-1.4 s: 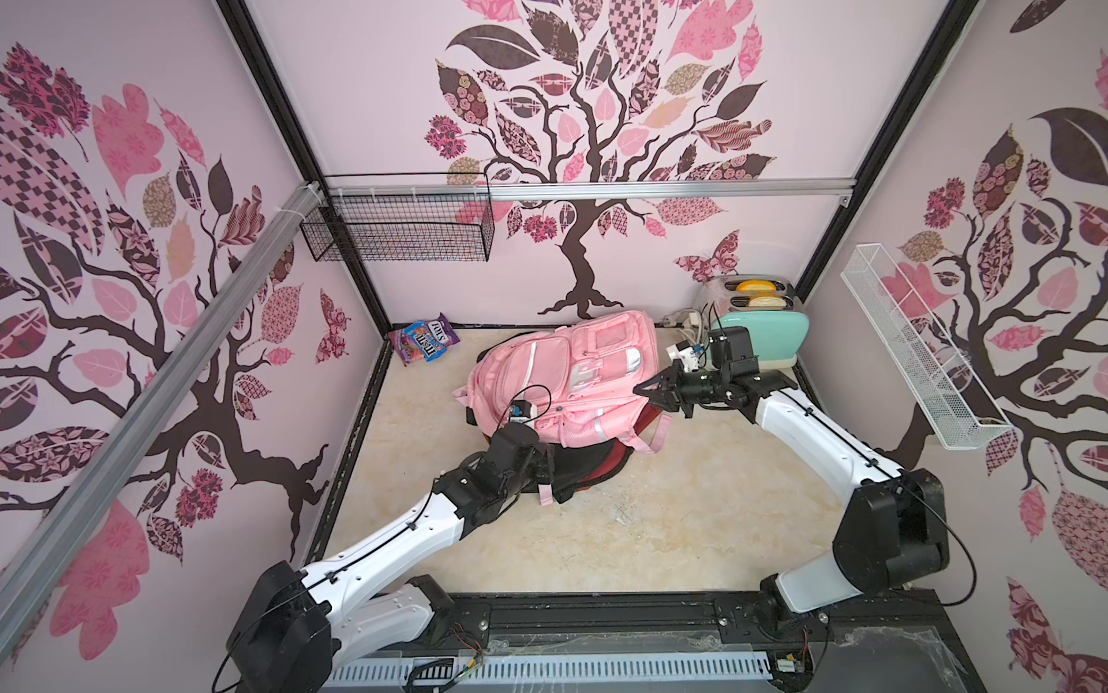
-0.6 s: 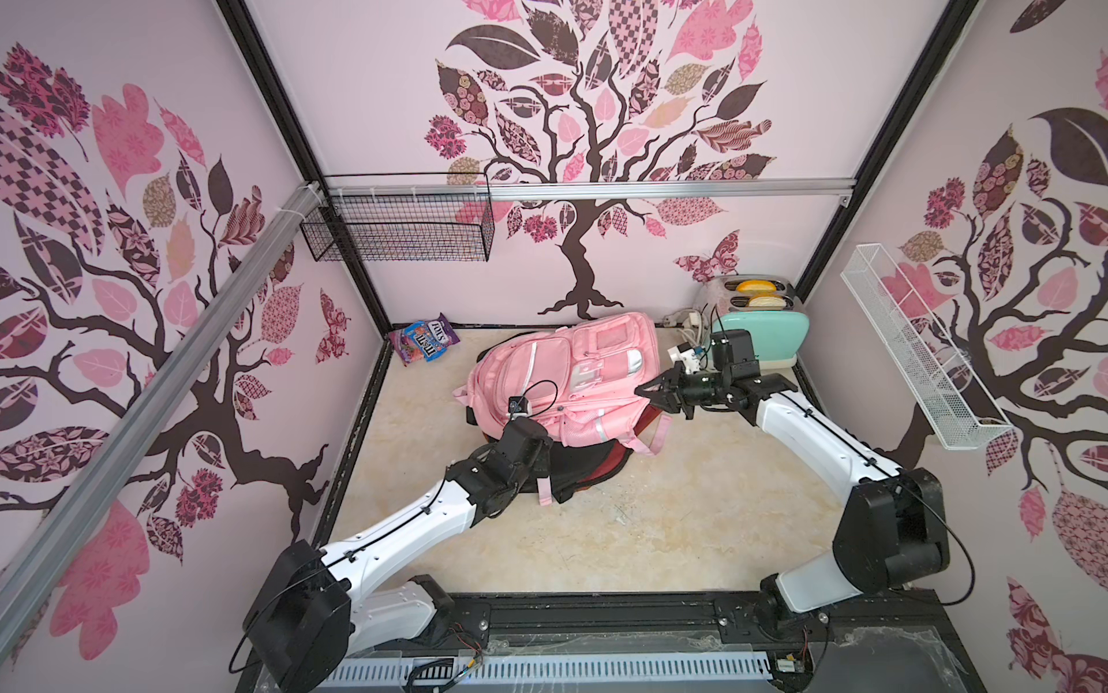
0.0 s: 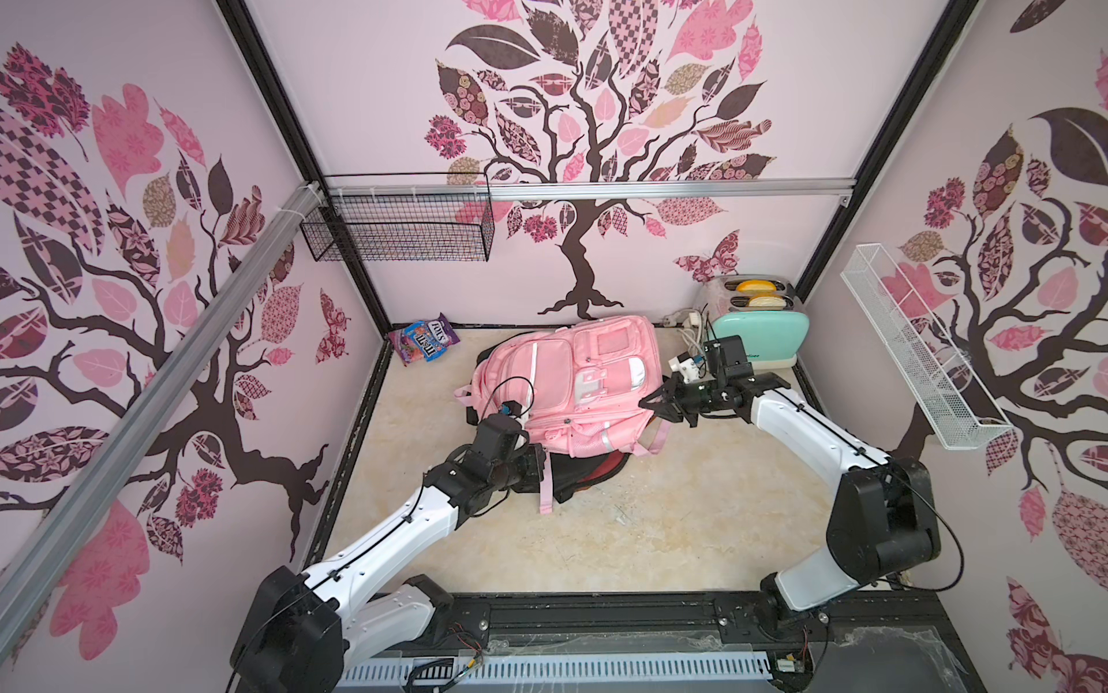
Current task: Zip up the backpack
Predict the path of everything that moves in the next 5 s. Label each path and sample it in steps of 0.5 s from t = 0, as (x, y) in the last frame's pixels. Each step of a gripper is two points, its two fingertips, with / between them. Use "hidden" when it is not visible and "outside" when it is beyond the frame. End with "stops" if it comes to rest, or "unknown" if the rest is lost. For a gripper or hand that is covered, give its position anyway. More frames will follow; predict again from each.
robot's left gripper: (543, 456)/(545, 456) (537, 465)/(560, 465) (531, 448)/(555, 449) (532, 444)/(545, 445) (534, 441)/(536, 441) (539, 449)/(541, 449) (549, 466)/(551, 466) (554, 466)/(557, 465) (574, 476)/(577, 476) (581, 468)/(584, 467) (581, 467)/(583, 467)
robot's right gripper: (640, 404)/(642, 407) (640, 403)/(642, 406) (637, 398)/(639, 401) (635, 390)/(637, 394) (636, 395)/(638, 398) (640, 397)/(643, 400) (638, 396)/(641, 398) (634, 380)/(637, 383) (645, 360)/(672, 383) (638, 409)/(659, 439) (627, 418)/(634, 432)

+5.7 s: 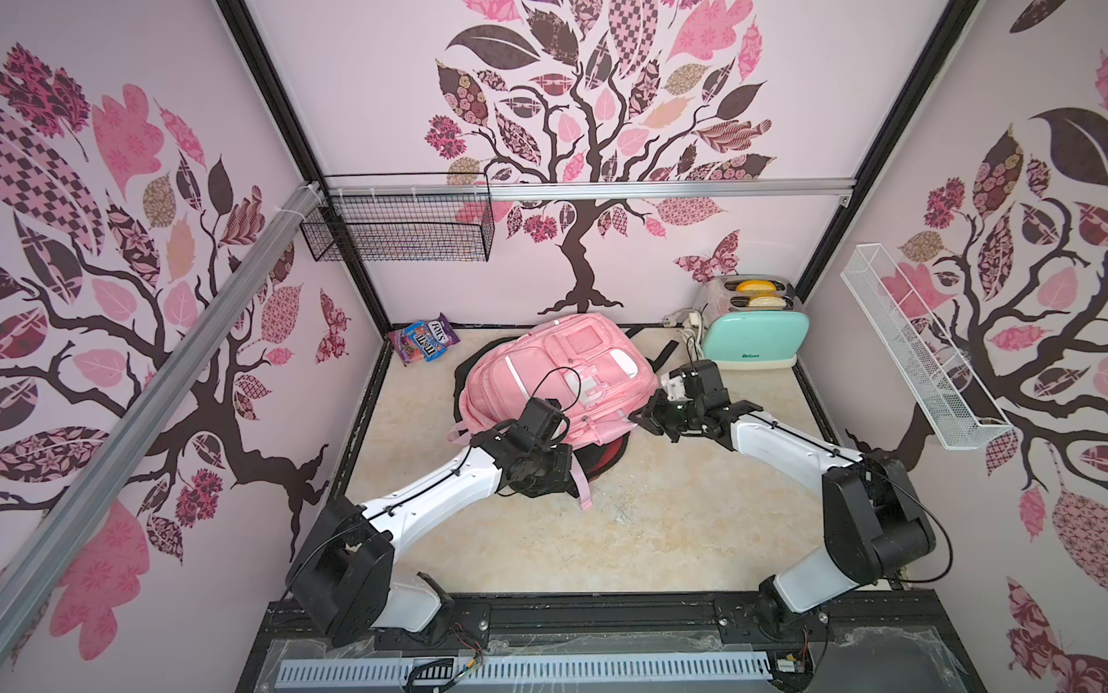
robot's right gripper: (630, 416)/(631, 417) (632, 412)/(632, 412) (632, 405)/(633, 406) (622, 390)/(636, 403) (612, 426)/(626, 444) (598, 429)/(605, 438) stops

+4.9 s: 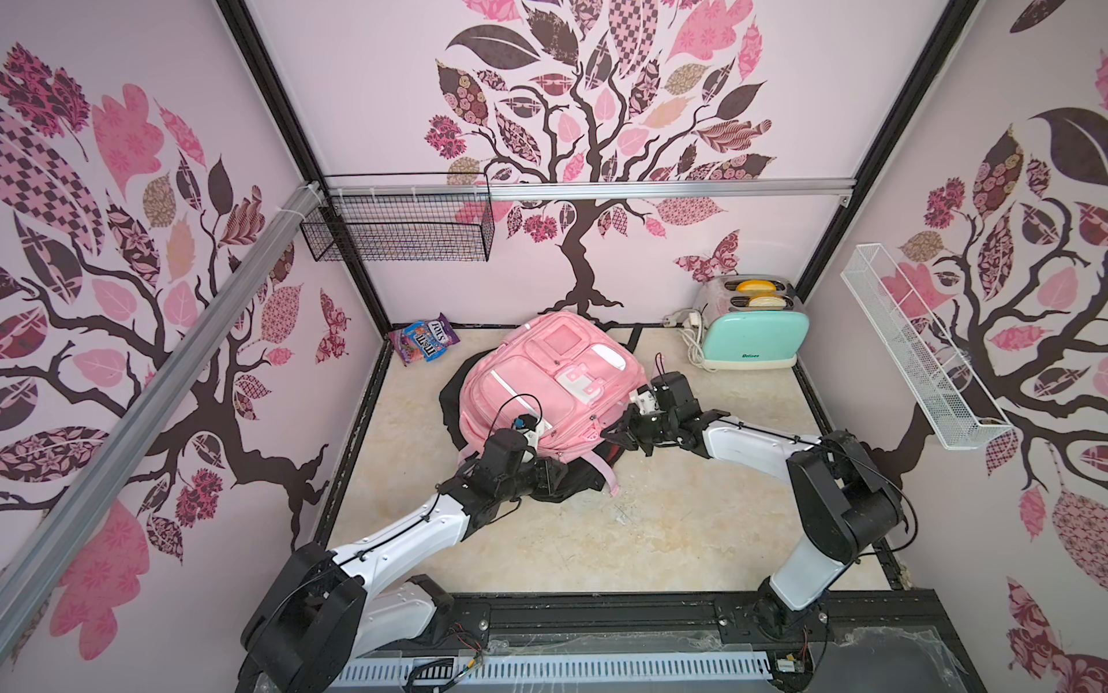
robot's right gripper: (600, 436)/(601, 437) (599, 434)/(600, 435) (599, 434)/(600, 435) (600, 432)/(601, 434) (604, 429)/(605, 430) (609, 416)/(611, 417) (604, 429)/(621, 451) (596, 444)/(604, 454) (602, 446)/(603, 447) (613, 434)/(614, 434) (609, 420)/(626, 432)

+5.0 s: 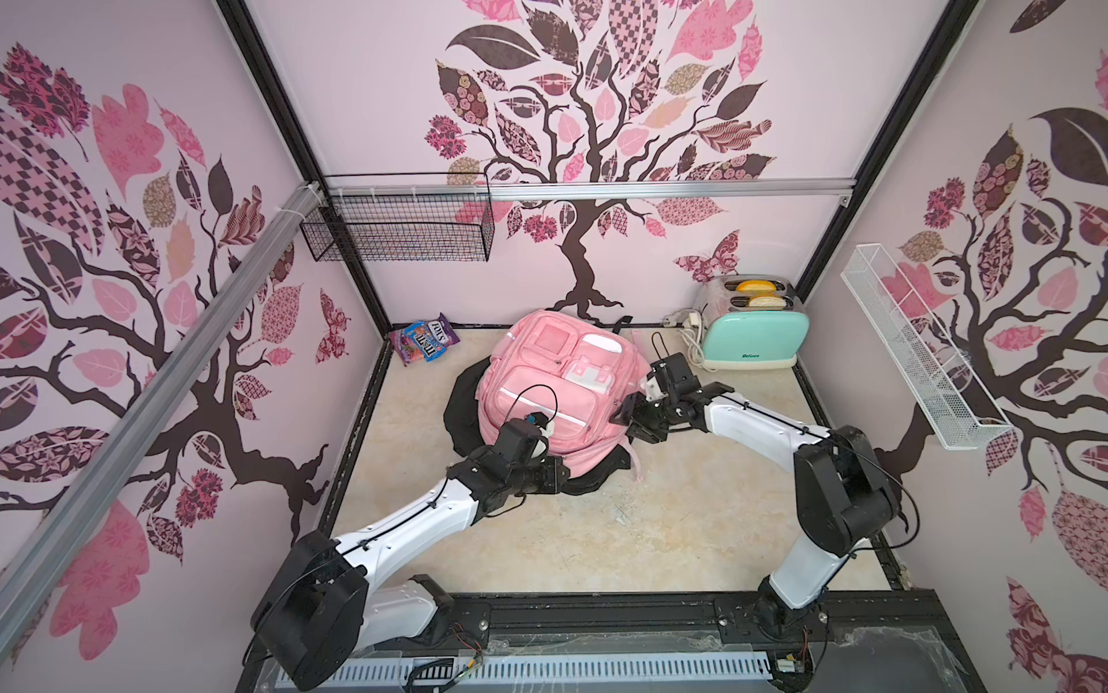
robot's right gripper: (609, 420)/(626, 432) (606, 436)/(622, 454) (598, 448)/(599, 449) (601, 442)/(602, 443) (609, 437)/(610, 438) (605, 432)/(618, 443) (594, 445)/(604, 451) (599, 447)/(599, 447) (610, 435)/(611, 436) (612, 435)/(612, 436) (603, 430)/(617, 444)

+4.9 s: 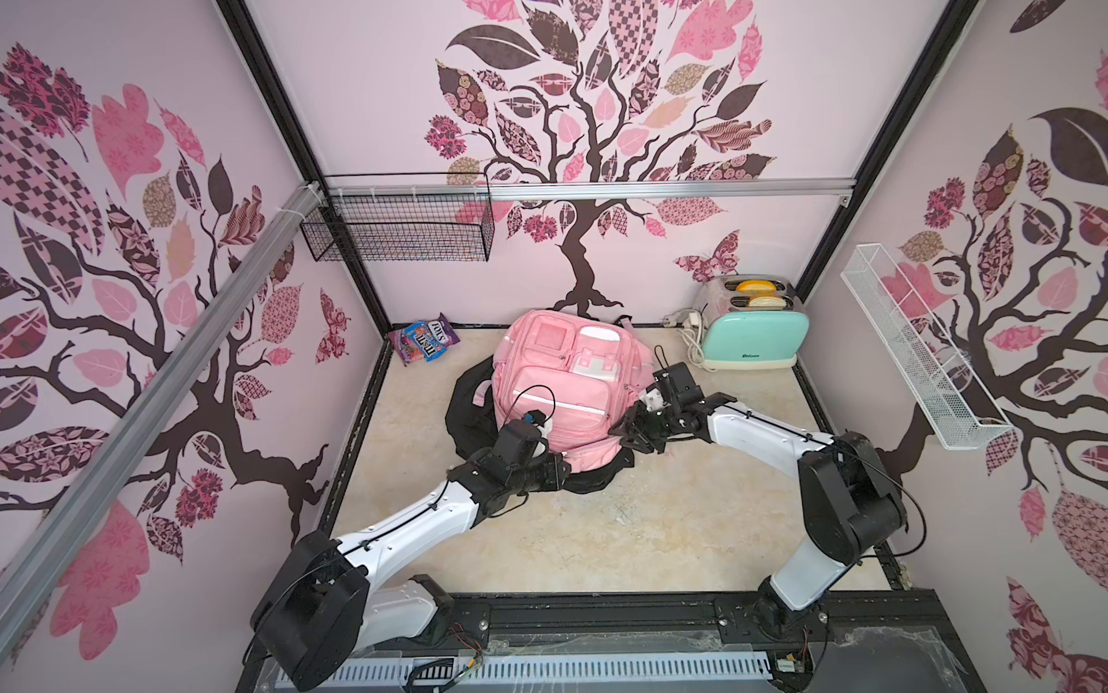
robot's right gripper: (607, 433)/(618, 443) (588, 436)/(601, 449) (596, 446)/(596, 446) (605, 447)/(605, 448) (614, 443)/(615, 443) (609, 432)/(628, 447) (592, 442)/(610, 458) (593, 447)/(612, 467) (576, 446)/(593, 468) (577, 461)/(578, 462) (586, 452)/(587, 452)

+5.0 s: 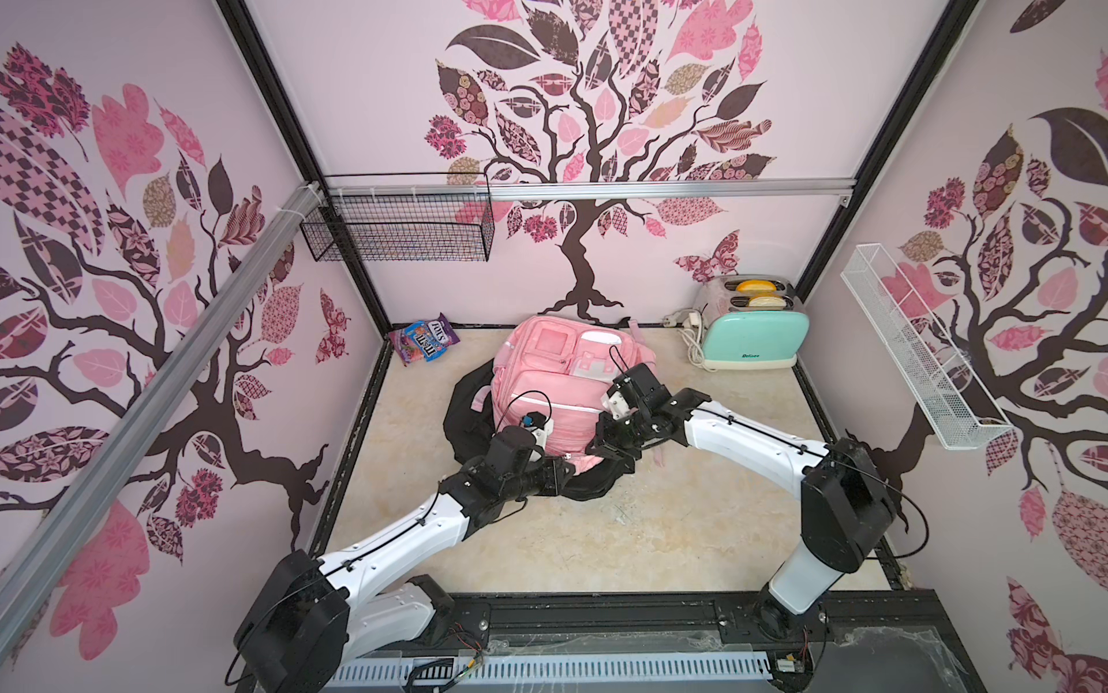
pink backpack: (568, 392) (573, 393) (577, 395) (578, 397) (576, 397) (576, 397) (576, 396) (578, 392) (582, 396) stops
robot's right gripper: (586, 452)/(587, 452) (606, 449)/(607, 449) (629, 440)/(630, 441) (607, 440)/(627, 457) (589, 465)/(610, 484) (587, 462)/(603, 482) (595, 466)/(596, 468) (601, 445)/(602, 446) (620, 452)/(623, 453) (643, 443)/(646, 444) (629, 433)/(654, 454)

